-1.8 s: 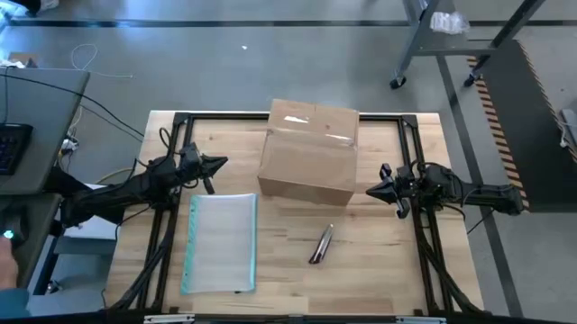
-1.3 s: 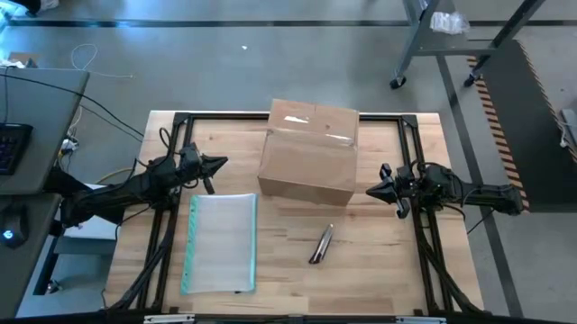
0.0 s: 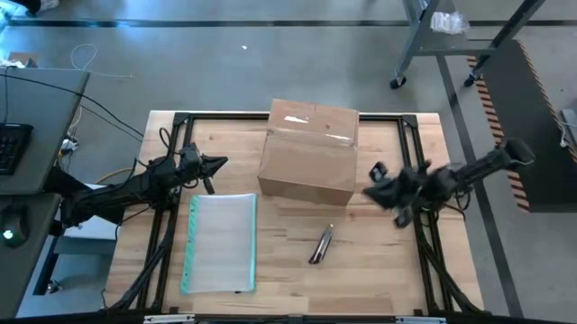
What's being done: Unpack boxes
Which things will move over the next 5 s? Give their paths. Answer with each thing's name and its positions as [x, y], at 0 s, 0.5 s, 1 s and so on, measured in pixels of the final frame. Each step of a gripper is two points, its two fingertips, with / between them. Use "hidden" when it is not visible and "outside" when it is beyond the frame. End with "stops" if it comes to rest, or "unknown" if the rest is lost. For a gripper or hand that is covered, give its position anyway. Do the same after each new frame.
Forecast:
utility knife: [321, 245] [321, 245] [321, 245] [321, 245] [326, 246] [335, 249] [323, 242] [293, 221] [290, 197] stops
robot's left gripper: [227, 159]/[227, 159] [227, 159]/[227, 159] [227, 159]/[227, 159] [227, 159]/[227, 159] [227, 159]/[227, 159] [228, 160]/[228, 160] [228, 160]/[228, 160] [227, 159]/[227, 159] [239, 177]/[239, 177] [276, 189]/[279, 201] [290, 193]/[293, 210]
robot's right gripper: [360, 194]/[360, 194] [320, 249]/[320, 248] [324, 262]/[336, 252] [315, 239]/[332, 234] [328, 237]/[339, 230] [330, 234]/[336, 231] [312, 229]/[316, 225] [287, 205]/[291, 200] [287, 183]/[292, 177] stops

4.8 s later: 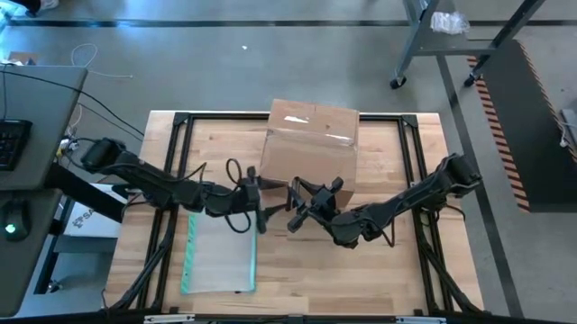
utility knife: [290, 195] [290, 196] [287, 198] [283, 199] [277, 203] [275, 221] [275, 221] stops
robot's left gripper: [286, 187]/[290, 204] [293, 196]/[296, 212] [292, 194]/[295, 206] [292, 197]/[294, 202] [282, 199]/[282, 204] [281, 225]/[280, 230] [280, 225]/[277, 236] [277, 213]/[277, 222] [278, 215]/[278, 221] [276, 202]/[278, 214] [273, 205]/[275, 215]
robot's right gripper: [289, 185]/[295, 180] [289, 185]/[296, 180] [289, 186]/[295, 181] [288, 193]/[293, 189] [291, 209]/[297, 200] [270, 230]/[272, 212] [271, 217]/[271, 214] stops

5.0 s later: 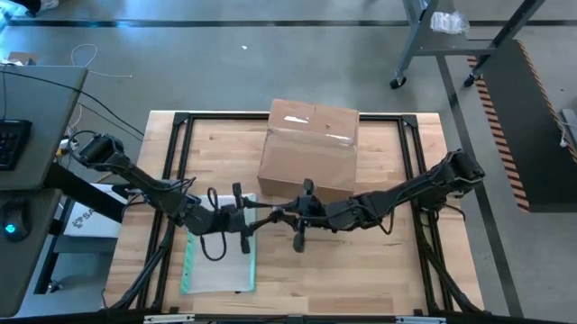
utility knife: [275, 216] [276, 221] [276, 220] [278, 223] [278, 222] [278, 221] [278, 223] [275, 220] [258, 211] stops
robot's left gripper: [273, 205]/[275, 215] [273, 213]/[274, 228] [278, 213]/[279, 225] [283, 223]/[283, 227] [277, 225]/[275, 235] [280, 221]/[278, 232] [287, 221]/[286, 227] [287, 219]/[287, 224] [267, 213]/[265, 218] stops
robot's right gripper: [271, 216]/[272, 213] [271, 216]/[272, 214] [271, 215]/[272, 213] [272, 219]/[272, 217] [272, 219]/[273, 216] [272, 218]/[273, 215] [273, 218]/[273, 215] [279, 220]/[281, 210] [290, 238]/[294, 220] [260, 227]/[264, 209] [260, 218]/[261, 213]

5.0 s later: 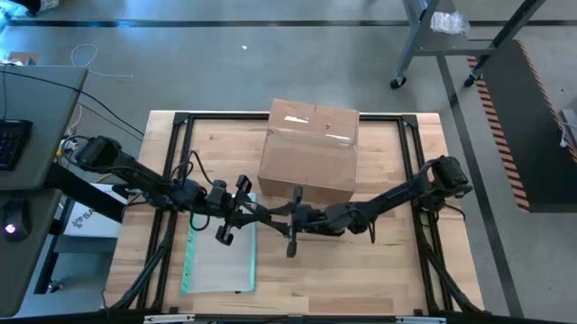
utility knife: [256, 212] [257, 209] [258, 207] [263, 202] [270, 195] [270, 196] [270, 196] [269, 194] [269, 187] stops
robot's left gripper: [266, 211]/[264, 216] [268, 208]/[262, 224] [264, 208]/[261, 217] [267, 188]/[267, 190] [267, 185]/[267, 186] [267, 185]/[268, 187] [267, 184]/[268, 187] [267, 185]/[268, 187] [264, 176]/[265, 178] stops
robot's right gripper: [260, 218]/[261, 213] [267, 215]/[269, 211] [268, 223]/[269, 218] [282, 211]/[285, 202] [280, 199]/[284, 187] [275, 210]/[275, 198] [274, 206]/[274, 195] [275, 204]/[276, 193] [270, 204]/[280, 181] [263, 194]/[273, 177] [265, 185]/[270, 179]

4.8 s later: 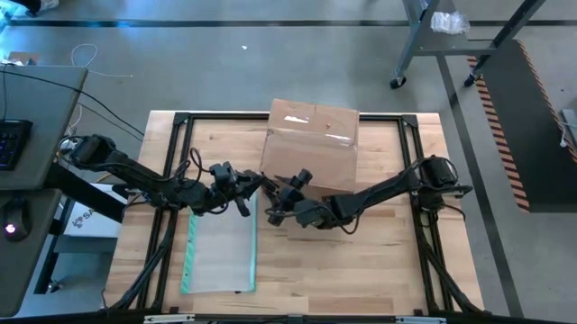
brown cardboard box: [309, 152] [309, 152] [309, 152] [296, 156] [283, 159] [291, 168] stops
utility knife: [269, 185] [268, 179] [316, 168] [333, 188] [350, 207] [348, 192] [359, 179] [311, 229] [296, 236] [288, 240] [289, 227]
robot's left gripper: [264, 175]/[265, 177] [266, 180]/[268, 186] [275, 193]/[276, 199] [238, 141]/[238, 142] [248, 171]/[248, 171] [270, 201]/[270, 201] [266, 209]/[266, 209] [266, 216]/[263, 227] [288, 229]/[277, 250] [290, 236]/[282, 250] [295, 226]/[292, 234]
robot's right gripper: [265, 188]/[273, 176] [272, 183]/[277, 176] [323, 184]/[327, 178] [363, 208]/[367, 203] [358, 223]/[362, 219] [360, 215]/[363, 211] [365, 211]/[368, 207] [308, 236]/[307, 230] [291, 246]/[289, 240] [291, 247]/[289, 241] [297, 242]/[294, 225]

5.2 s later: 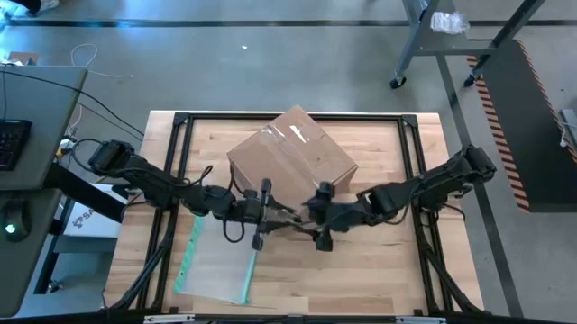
utility knife: [290, 219] [289, 216] [327, 200] [359, 195] [355, 188] [353, 181] [352, 181] [345, 181] [338, 181] [333, 181] [330, 183]
robot's left gripper: [296, 214]/[295, 223] [296, 211]/[295, 220] [296, 205]/[296, 218] [271, 212]/[268, 230] [295, 220]/[293, 232] [275, 208]/[274, 220] [282, 210]/[282, 222] [285, 211]/[285, 223] [286, 210]/[285, 222] [286, 207]/[286, 219] [285, 213]/[284, 225]
robot's right gripper: [299, 228]/[302, 205] [287, 224]/[292, 206] [303, 216]/[306, 208] [374, 211]/[379, 205] [376, 208]/[380, 202] [374, 198]/[379, 192] [378, 200]/[382, 193] [377, 197]/[381, 191] [370, 200]/[375, 194] [360, 202]/[363, 194] [357, 199]/[361, 193]

